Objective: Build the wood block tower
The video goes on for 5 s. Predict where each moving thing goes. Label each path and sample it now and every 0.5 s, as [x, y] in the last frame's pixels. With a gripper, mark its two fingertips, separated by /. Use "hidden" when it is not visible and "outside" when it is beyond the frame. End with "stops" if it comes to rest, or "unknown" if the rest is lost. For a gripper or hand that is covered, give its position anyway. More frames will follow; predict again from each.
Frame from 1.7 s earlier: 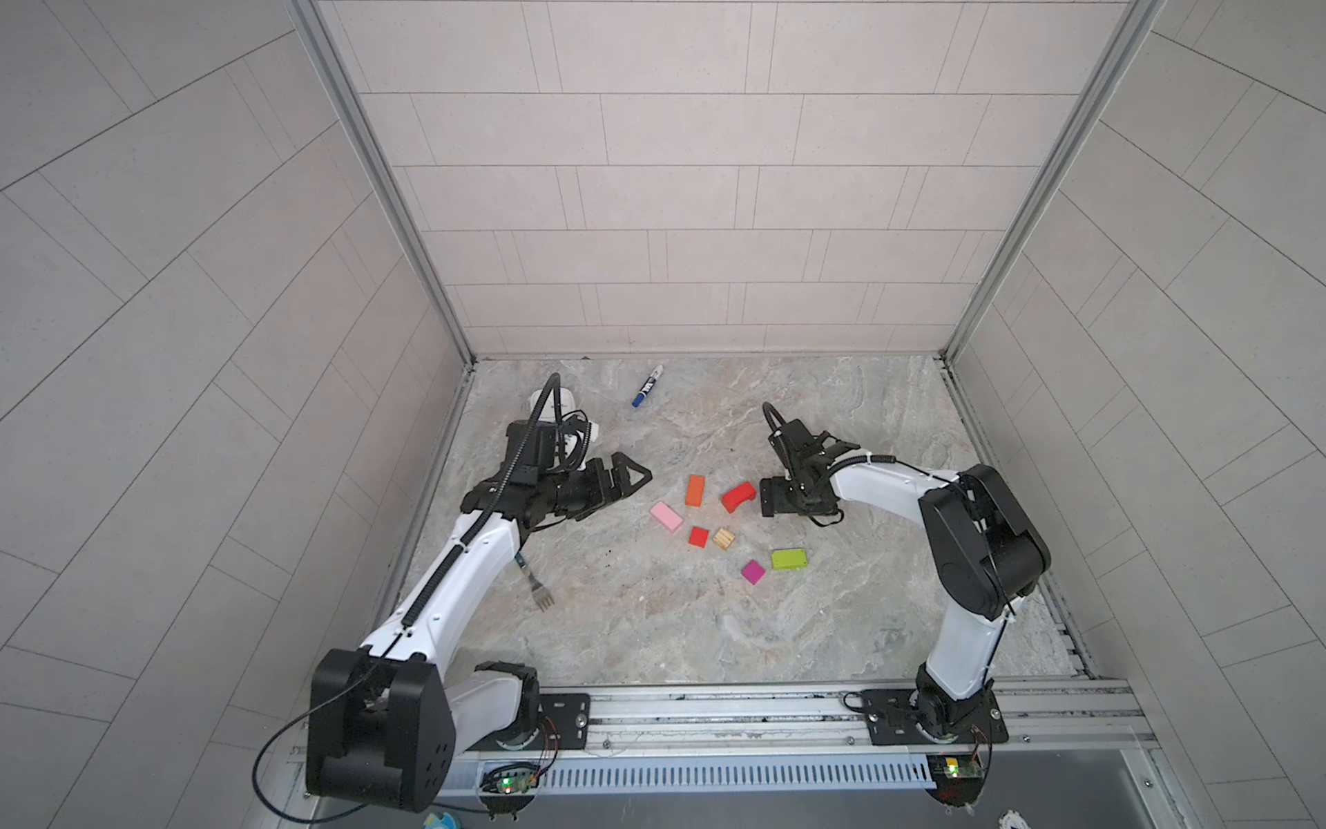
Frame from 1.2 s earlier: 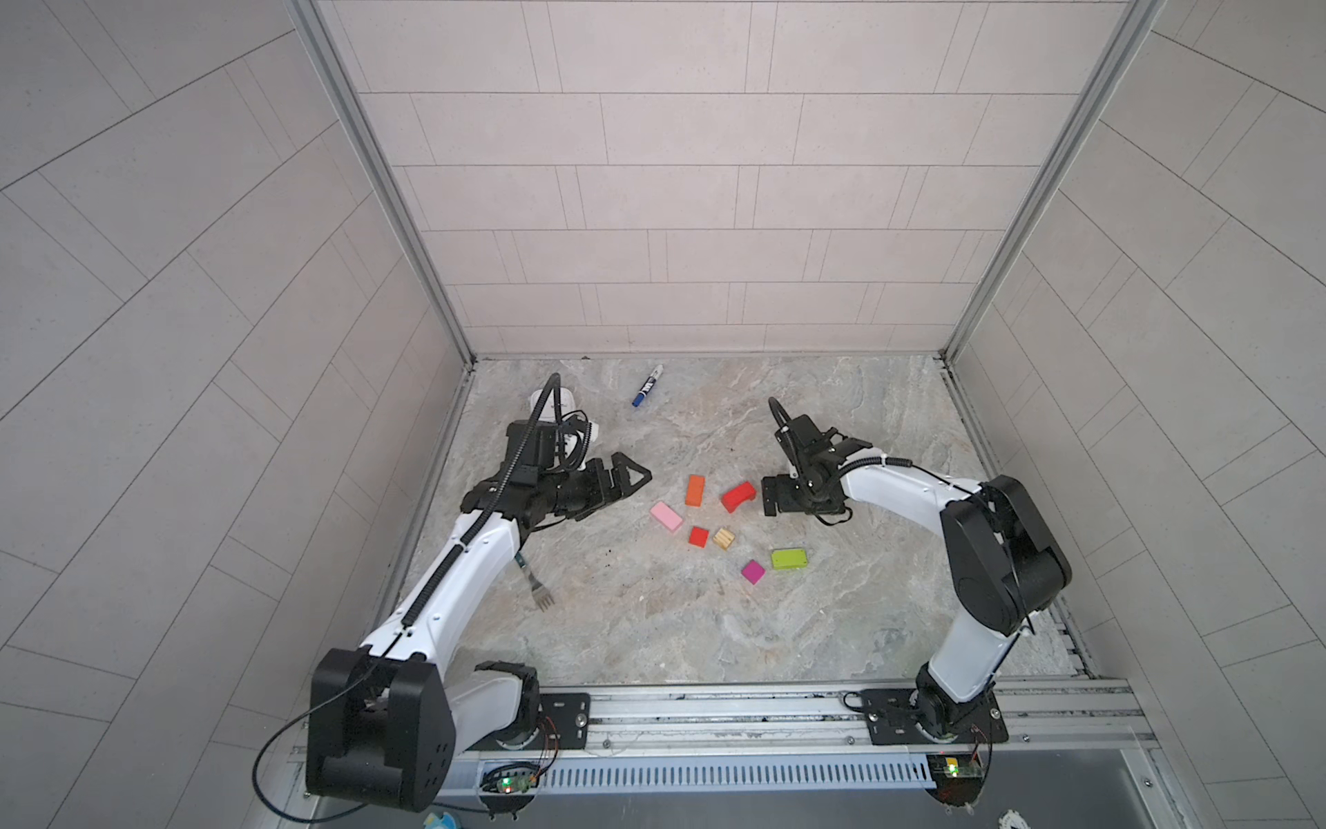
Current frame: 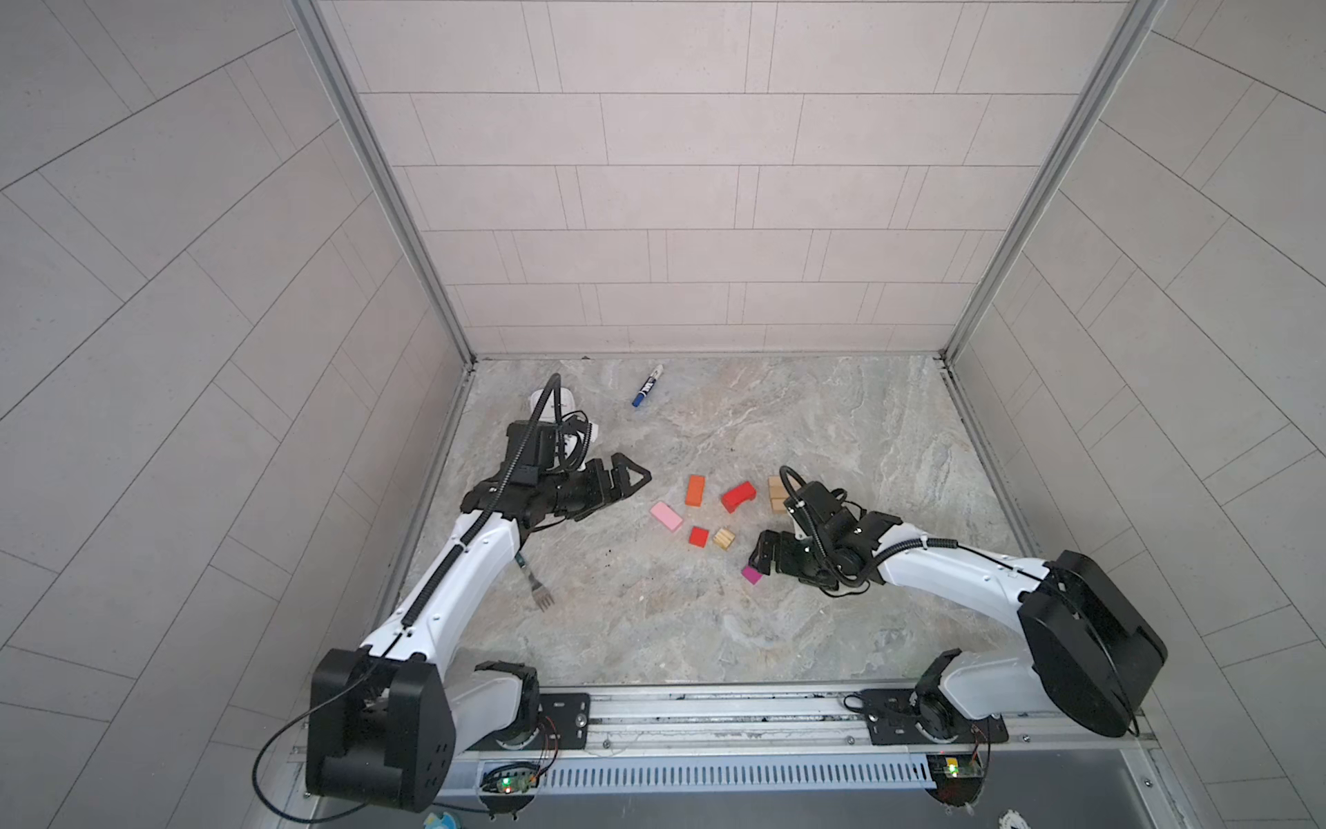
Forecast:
right gripper: [752, 566]/[765, 535] [748, 555]/[760, 526] [762, 555]/[771, 526] [765, 555]/[771, 528] [766, 558]/[771, 531] [768, 560]/[772, 533] [773, 549]/[775, 523] [784, 525]/[783, 500] [791, 509]/[789, 484] stops

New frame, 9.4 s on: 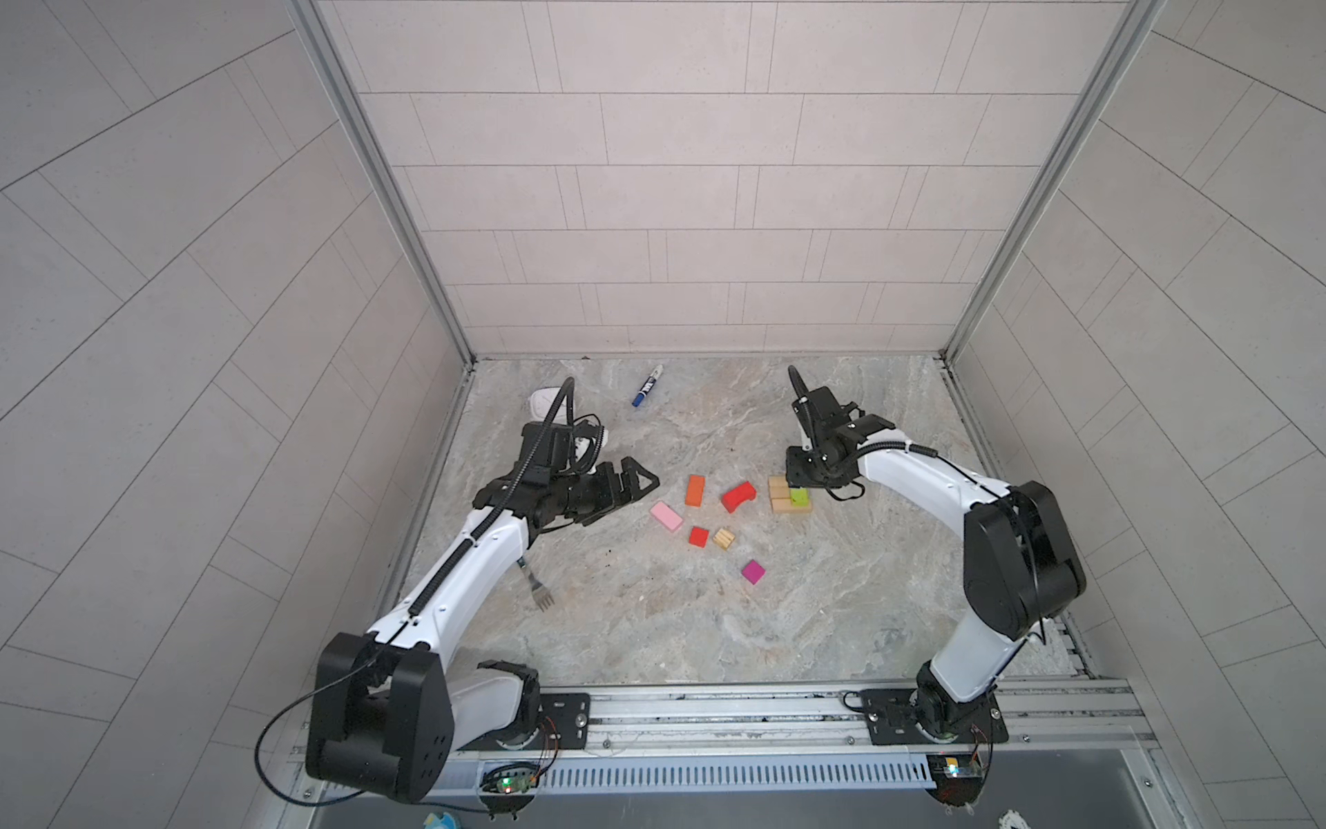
left gripper: [659, 485]/[659, 479] [657, 499]/[661, 488] [649, 519]/[667, 501] [649, 528]/[671, 506] [652, 525]/[677, 500] [654, 526]/[677, 503] [655, 527]/[677, 507] [656, 529]/[677, 511] [646, 531]/[672, 518] [639, 531]/[668, 523] [642, 517]/[673, 509]
right gripper: [791, 487]/[789, 456] [786, 497]/[782, 470] [781, 524]/[772, 497] [800, 549]/[787, 518] [794, 549]/[780, 514] [793, 550]/[778, 515] [792, 551]/[778, 515] [791, 551]/[777, 516] [791, 551]/[777, 516] [792, 550]/[777, 515] [793, 542]/[777, 504]

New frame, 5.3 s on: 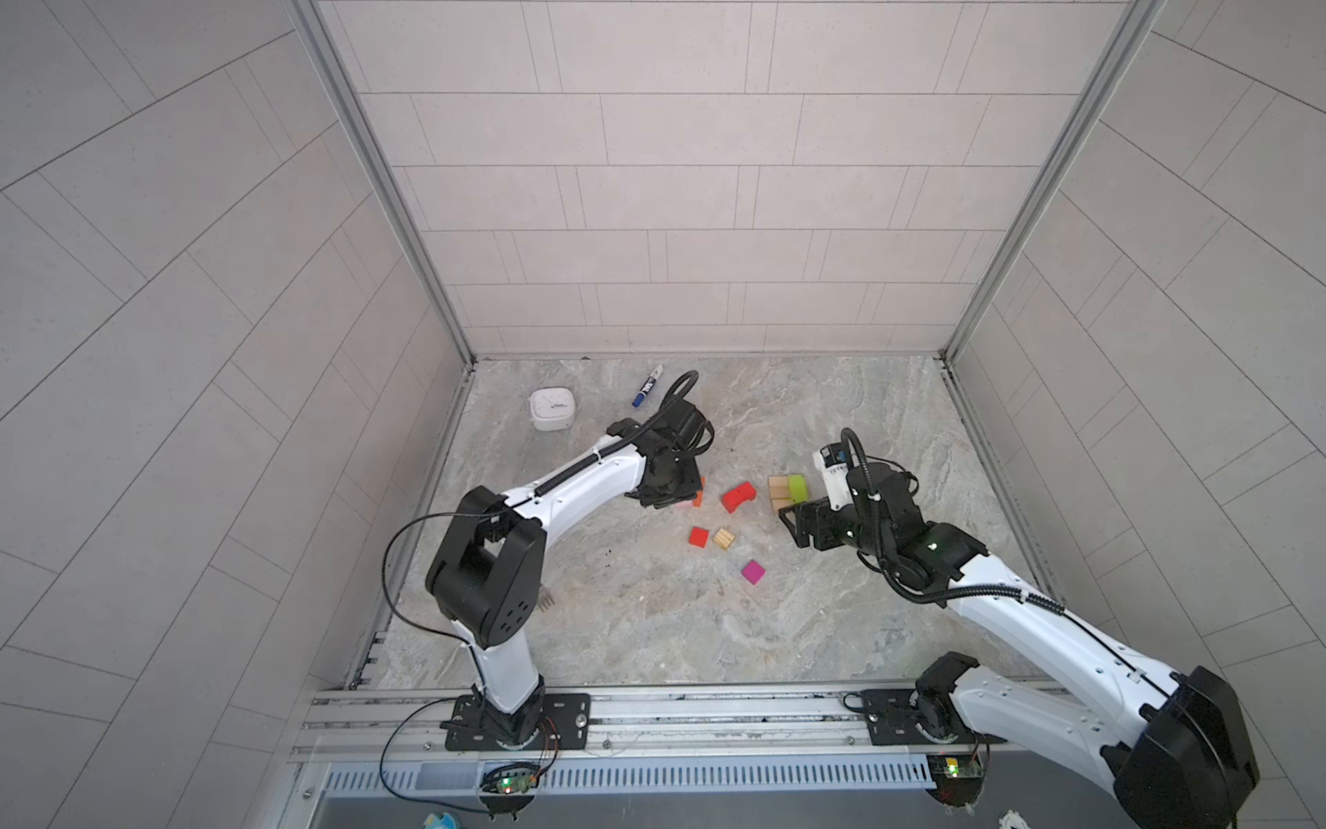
light pink block: [671, 495] [714, 483] [745, 480] [764, 485] [777, 490] stops
left gripper: [657, 504]/[686, 495] [701, 492]/[729, 482] [730, 488]/[757, 477] [750, 491]/[774, 480] [763, 494]/[785, 483] stops
right gripper: [798, 545]/[779, 512] [817, 554]/[800, 524] [830, 559]/[813, 530] stops

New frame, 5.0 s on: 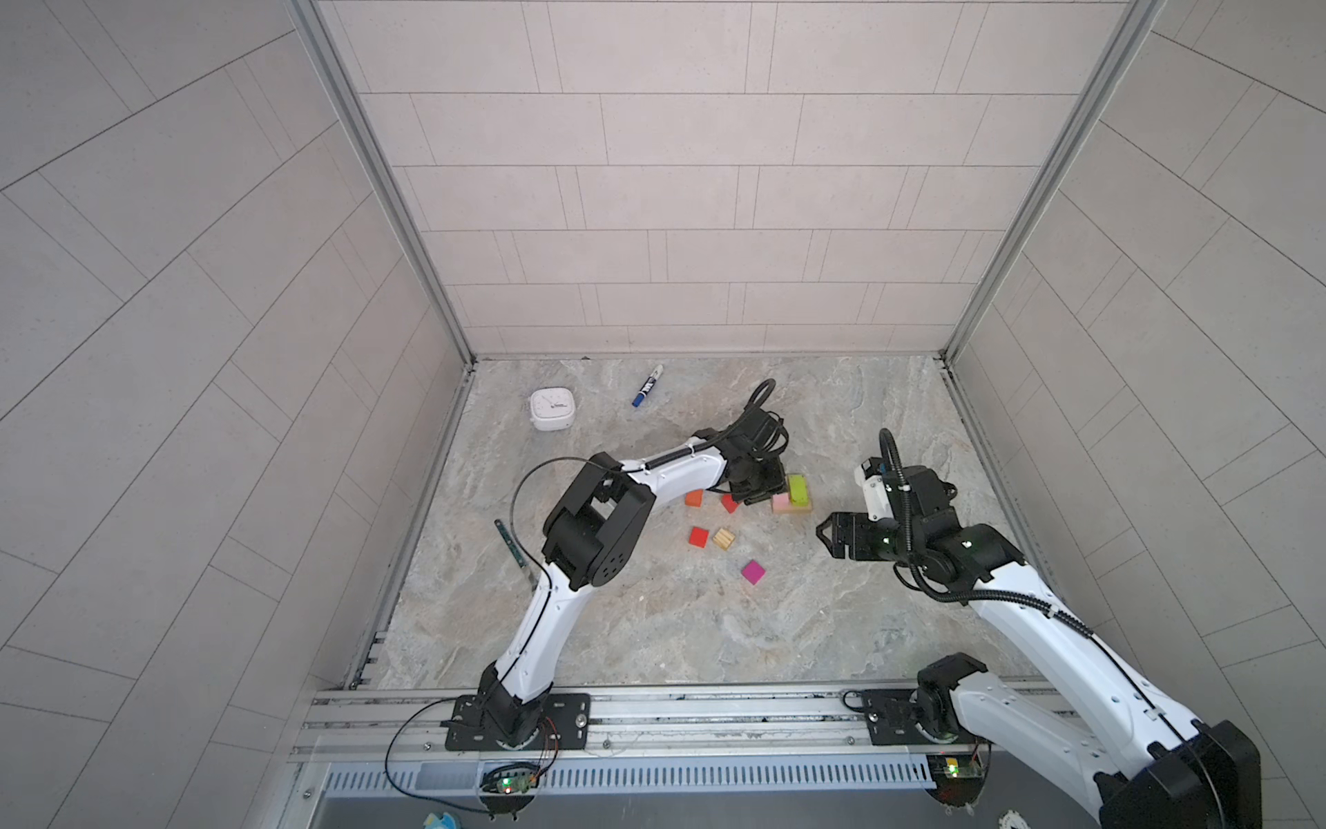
left gripper: [762, 499]/[787, 489] [756, 487]/[785, 475] [765, 488]/[774, 480] [761, 499]/[767, 492] [773, 513]/[780, 506] [772, 509]/[778, 503] [770, 514]/[776, 506] [763, 514]/[769, 506] [755, 506]/[761, 498] [762, 502]/[766, 494] [765, 499]/[769, 490]
right gripper: [835, 558]/[816, 528] [833, 553]/[816, 524] [829, 519]/[821, 494] [833, 509]/[827, 487] [836, 508]/[830, 487] [839, 508]/[833, 487] [839, 508]/[833, 487] [839, 508]/[833, 487] [835, 510]/[829, 491] [827, 506]/[823, 491] [823, 504]/[819, 491]

